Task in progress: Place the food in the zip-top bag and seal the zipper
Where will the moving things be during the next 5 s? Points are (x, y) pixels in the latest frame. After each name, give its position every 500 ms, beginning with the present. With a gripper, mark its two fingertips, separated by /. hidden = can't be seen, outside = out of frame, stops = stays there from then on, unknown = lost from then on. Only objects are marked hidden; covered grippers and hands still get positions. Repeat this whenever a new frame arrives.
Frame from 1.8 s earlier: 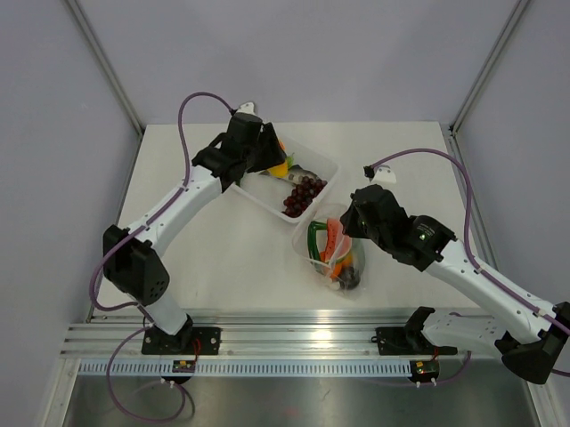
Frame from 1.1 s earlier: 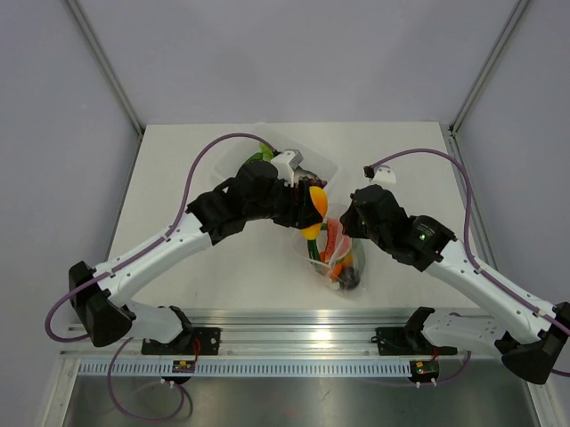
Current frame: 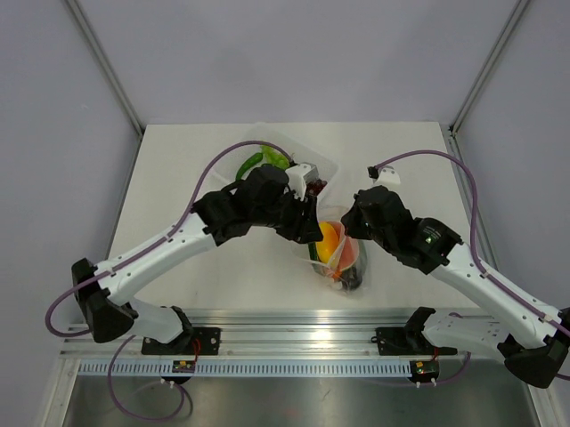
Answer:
yellow-orange mango: (326, 242) (328, 243) (330, 246) (331, 245) (335, 240) (344, 233) (348, 230) (348, 225) (349, 225) (351, 223) (360, 221)
clear polka-dot zip-top bag: (331, 249) (332, 249) (334, 249) (334, 249) (338, 242) (341, 234) (338, 233) (336, 229) (337, 228) (340, 225) (349, 226)
dark green cucumber: (313, 244) (314, 244) (316, 246) (316, 246) (321, 242) (330, 236) (330, 235) (328, 235) (329, 233) (334, 228) (338, 228)
watermelon slice: (344, 246) (345, 247) (348, 248) (348, 248) (352, 243) (350, 236) (339, 233) (338, 228) (339, 227) (342, 224) (348, 222)
orange fruit: (340, 267) (341, 267) (344, 268) (344, 267) (345, 263) (341, 257) (330, 255) (330, 253) (331, 252) (340, 250) (354, 251)
dark purple fruit: (351, 278) (352, 278) (355, 278) (356, 278) (358, 272) (355, 267) (348, 268) (348, 268) (349, 265) (356, 261) (374, 259)
robot's left gripper: (311, 232)/(323, 237) (281, 216)/(283, 217) (283, 222)/(301, 228) (300, 231)/(307, 234) (315, 228)/(315, 228) (324, 215)/(324, 215) (325, 212)/(325, 212) (324, 208)/(324, 208) (327, 205)/(327, 205) (312, 202)/(328, 200) (266, 179)/(287, 190)
robot's right gripper: (344, 218)/(344, 218) (344, 219)/(344, 219) (347, 220)/(347, 220) (345, 220)/(345, 220) (349, 217)/(349, 217) (332, 202)/(357, 199) (330, 215)/(360, 207) (354, 244)/(385, 241) (353, 241)/(368, 240) (367, 232)/(367, 232) (373, 229)/(373, 229)

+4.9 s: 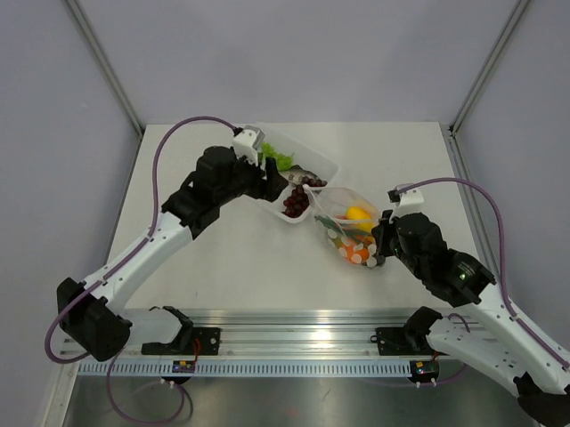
yellow-orange mango: (360, 221) (359, 222) (361, 223) (359, 223) (359, 223) (359, 224) (357, 224) (355, 228) (345, 226) stops
clear polka-dot zip-top bag: (349, 226) (346, 224) (348, 226) (347, 226) (346, 226) (346, 227) (345, 227) (345, 238) (338, 238) stops
dark green cucumber: (338, 228) (334, 227) (336, 228) (334, 228) (335, 229) (336, 233) (336, 234) (338, 239) (330, 242) stops
watermelon slice: (348, 222) (346, 222) (348, 223) (346, 223) (345, 222) (344, 223) (344, 226) (340, 232) (330, 234) stops
orange fruit: (354, 251) (347, 250) (349, 253) (347, 252) (346, 252) (348, 253) (347, 253) (349, 256) stops
robot's left gripper: (267, 174)/(288, 182) (289, 199)/(298, 219) (304, 184)/(310, 203) (315, 176)/(319, 194) (321, 180)/(322, 194) (322, 195)/(322, 195) (317, 195)/(317, 195) (312, 207)/(312, 207) (309, 215)/(309, 215) (308, 217)/(308, 217) (306, 222)/(306, 222)
robot's right gripper: (373, 229)/(373, 229) (368, 232)/(368, 232) (369, 232)/(369, 232) (366, 234)/(366, 234) (365, 234)/(365, 234) (367, 236)/(367, 236) (358, 215)/(378, 208) (325, 213)/(338, 200) (304, 217)/(311, 203) stops

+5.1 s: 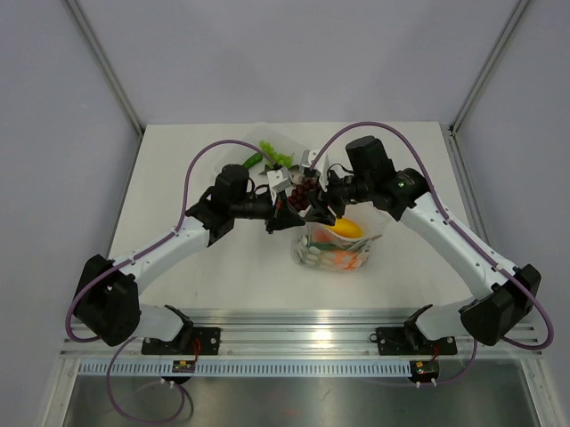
yellow-orange mango: (344, 228) (344, 230) (344, 231) (339, 235) (331, 239) (323, 239) (311, 237) (306, 236) (302, 233) (309, 232) (334, 226)
clear polka-dot zip-top bag: (338, 238) (338, 240) (339, 241) (336, 244) (327, 246) (312, 247) (301, 244) (297, 244) (295, 241) (301, 240) (325, 238)
dark green cucumber: (330, 246) (331, 246) (331, 246) (327, 247) (318, 249) (307, 249) (297, 246) (292, 245) (289, 242) (295, 241) (321, 238)
watermelon slice: (329, 237) (329, 237) (330, 237) (325, 238) (315, 241) (306, 241) (295, 238) (290, 237) (286, 234) (293, 233) (319, 231)
orange fruit: (345, 258) (345, 259) (345, 260) (339, 262) (328, 265) (316, 265) (303, 262) (297, 261) (293, 258) (302, 257) (336, 253)
dark purple fruit: hidden hidden hidden hidden (346, 266) (335, 269) (322, 266) (316, 267) (312, 264) (321, 261) (353, 251)
robot's left gripper: (306, 222)/(306, 222) (306, 222)/(306, 222) (304, 221)/(304, 221) (297, 219)/(297, 219) (286, 221)/(286, 221) (268, 216)/(268, 216) (255, 210)/(255, 210) (253, 209)/(253, 209) (251, 206)/(251, 206) (252, 206)/(252, 206) (285, 216)/(285, 216)
robot's right gripper: (305, 218)/(308, 203) (301, 218)/(303, 210) (302, 216)/(302, 214) (310, 220)/(311, 218) (322, 226)/(323, 224) (334, 232)/(335, 230) (345, 239)/(346, 237) (350, 243)/(351, 241) (333, 246)/(341, 233) (323, 234)/(325, 231) (359, 213)/(359, 213)

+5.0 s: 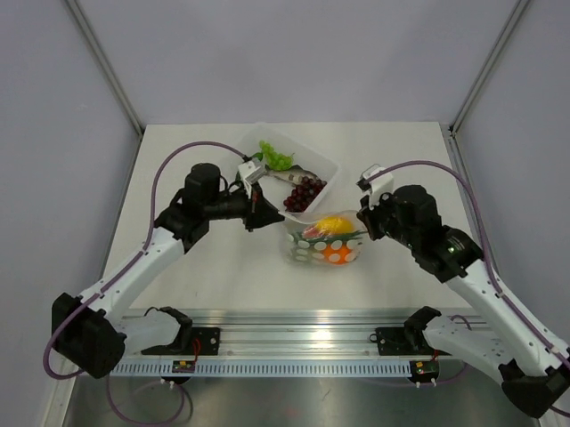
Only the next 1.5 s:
yellow-orange mango: (334, 226) (385, 222) (395, 239) (390, 234)
clear polka-dot zip-top bag: (325, 238) (373, 232) (380, 241) (376, 239)
dark green cucumber: (322, 238) (367, 232) (364, 242) (361, 242)
watermelon slice: (319, 231) (369, 226) (377, 233) (374, 232)
orange fruit: (337, 253) (385, 247) (380, 249) (378, 249)
dark purple fruit: (354, 251) (403, 251) (407, 260) (403, 260)
robot's left gripper: (285, 216)/(285, 216) (350, 180)/(350, 180) (311, 141)/(334, 154) (247, 150)/(278, 159)
robot's right gripper: (359, 213)/(359, 213) (415, 198)/(415, 198) (362, 220)/(376, 213) (368, 202)/(403, 202)

